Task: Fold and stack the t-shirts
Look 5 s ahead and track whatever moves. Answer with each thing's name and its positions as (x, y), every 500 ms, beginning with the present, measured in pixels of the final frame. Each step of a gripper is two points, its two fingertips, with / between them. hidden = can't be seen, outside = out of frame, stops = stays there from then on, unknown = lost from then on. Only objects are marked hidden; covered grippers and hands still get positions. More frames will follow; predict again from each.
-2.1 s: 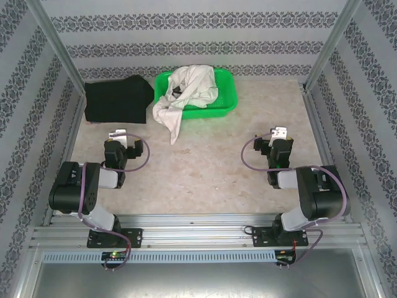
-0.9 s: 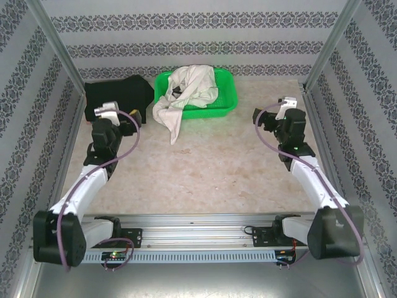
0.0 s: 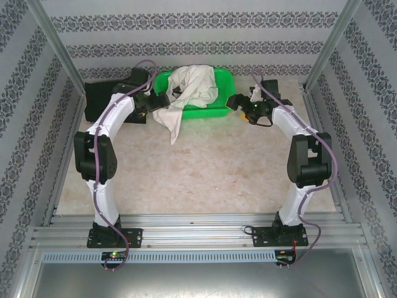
white t-shirt: (187, 95) (187, 95) (187, 96) (189, 98) (191, 100) (191, 101) (191, 102) (191, 102) (189, 97) (178, 72) (164, 69)
green plastic basket: (196, 93) (196, 93) (196, 94) (198, 97) (199, 99) (198, 100) (198, 101) (198, 101) (206, 101) (247, 100) (278, 100)
robot's left gripper: (148, 112)/(165, 104) (150, 116)/(166, 110) (156, 113)/(162, 110) (155, 107)/(162, 104) (155, 112)/(162, 108) (156, 121)/(166, 116) (161, 123)/(168, 117) (163, 128)/(169, 123) (167, 122)/(167, 121) (153, 60)/(153, 60) outside
robot's right gripper: (228, 105)/(241, 116) (225, 100)/(238, 111) (224, 103)/(236, 114) (224, 104)/(235, 115) (224, 104)/(235, 115) (224, 104)/(235, 115) (224, 104)/(235, 115) (225, 104)/(235, 115) (227, 108)/(234, 116) (257, 122)/(258, 124) (283, 130)/(283, 133)

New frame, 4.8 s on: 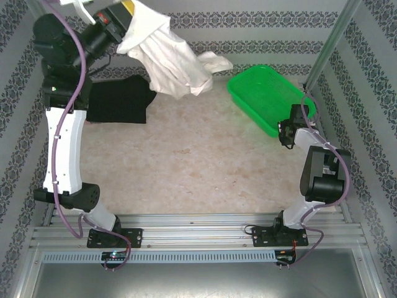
white t-shirt: (171, 57) (154, 87) (150, 99) (155, 99) (161, 99) (160, 102) (158, 106) (149, 110) (147, 118) (148, 125) (149, 128)
green plastic basket: (271, 100) (287, 100) (293, 99) stops
robot's left gripper: (130, 5)/(131, 5) (147, 10)/(147, 10) (151, 10)/(151, 10) (151, 15)/(151, 15) (147, 33)/(147, 33) (144, 39)/(144, 39) (140, 49)/(140, 49) (114, 57)/(114, 57) (119, 64)/(119, 64) (119, 87)/(119, 87) (121, 93)/(121, 93)
robot's right gripper: (282, 130)/(282, 133) (286, 129)/(286, 132) (291, 122)/(287, 136) (247, 101)/(256, 118) (189, 134)/(203, 138) (184, 132)/(197, 132) (186, 133)/(189, 133) (214, 92)/(214, 92) (190, 113)/(202, 117) (183, 125)/(192, 133) (176, 127)/(185, 135)

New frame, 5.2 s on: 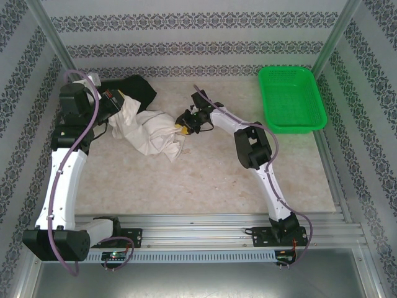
white t-shirt: (149, 129) (156, 127) (171, 117) (178, 120) (179, 132) (187, 137) stops
robot's left gripper: (121, 94)/(121, 94) (112, 95)/(112, 95) (106, 87)/(106, 87) (87, 73)/(87, 73) (90, 70)/(90, 70) (127, 84)/(127, 84) (118, 98)/(133, 86) (125, 181)/(138, 168) (130, 193)/(139, 183) (133, 183)/(135, 181) (140, 153)/(141, 152)
robot's right gripper: (176, 126)/(180, 131) (194, 93)/(194, 94) (251, 54)/(252, 54) (260, 63)/(260, 63) (267, 64)/(267, 64) (251, 85)/(252, 85) (240, 92)/(250, 100) (240, 162)/(252, 171) (246, 166)/(257, 173) (256, 168)/(258, 170) (256, 160)/(257, 160)

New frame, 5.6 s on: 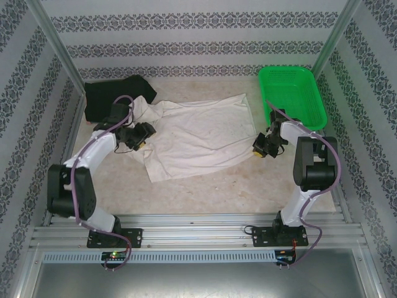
robot's left gripper: (145, 142)/(154, 134) (145, 155)/(151, 148) (143, 154)/(149, 148) (148, 149)/(151, 147) (150, 151)/(150, 151) (140, 140)/(140, 140) (136, 141)/(136, 141) (130, 136)/(131, 136) (129, 141)/(129, 141) (131, 143)/(131, 143) (132, 143)/(132, 143)
robot's right gripper: (256, 153)/(256, 154) (256, 152)/(256, 153) (255, 152)/(255, 153) (255, 152)/(256, 152) (255, 152)/(257, 153) (256, 145)/(263, 151) (257, 157)/(260, 160) (261, 149)/(262, 149) (259, 155)/(259, 156) (254, 143)/(260, 149) (254, 154)/(259, 159)

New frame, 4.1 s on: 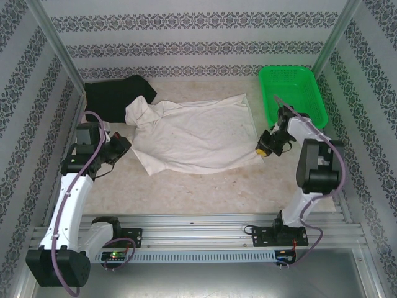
white t-shirt: (192, 135) (192, 135) (192, 136) (192, 136) (192, 136) (192, 136) (192, 136) (191, 137) (190, 138) (190, 142) (190, 145)
robot's left gripper: (129, 143)/(130, 143) (131, 143)/(132, 143) (132, 143)/(132, 143) (132, 144)/(133, 144) (132, 144)/(132, 144) (132, 145)/(132, 145) (131, 145)/(131, 145) (131, 150)/(131, 150) (130, 159)/(130, 159) (118, 174)/(118, 174) (123, 182)/(123, 182)
robot's right gripper: (257, 152)/(258, 153) (254, 149)/(260, 155) (254, 154)/(259, 159) (253, 154)/(257, 159) (254, 153)/(258, 158) (254, 156)/(258, 162) (255, 157)/(256, 158) (257, 160)/(257, 160) (259, 169)/(259, 169) (265, 169)/(265, 170) (262, 181)/(267, 186)

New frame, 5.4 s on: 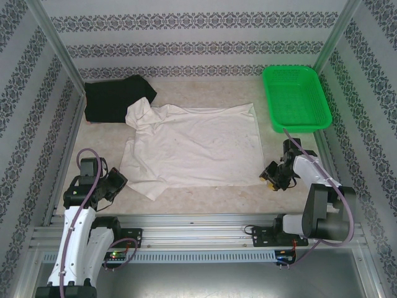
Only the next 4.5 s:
robot's left gripper: (125, 181)/(125, 181) (125, 180)/(125, 180) (125, 179)/(125, 179) (125, 178)/(125, 178) (125, 177)/(125, 177) (126, 176)/(126, 176) (126, 174)/(126, 174) (126, 173)/(126, 173) (123, 160)/(123, 160) (125, 162)/(125, 162)
robot's right gripper: (262, 180)/(268, 185) (261, 185)/(265, 190) (261, 184)/(265, 189) (262, 180)/(265, 183) (263, 170)/(265, 173) (264, 173)/(268, 177) (262, 179)/(266, 183) (264, 173)/(264, 174) (267, 163)/(267, 163) (264, 172)/(265, 173)

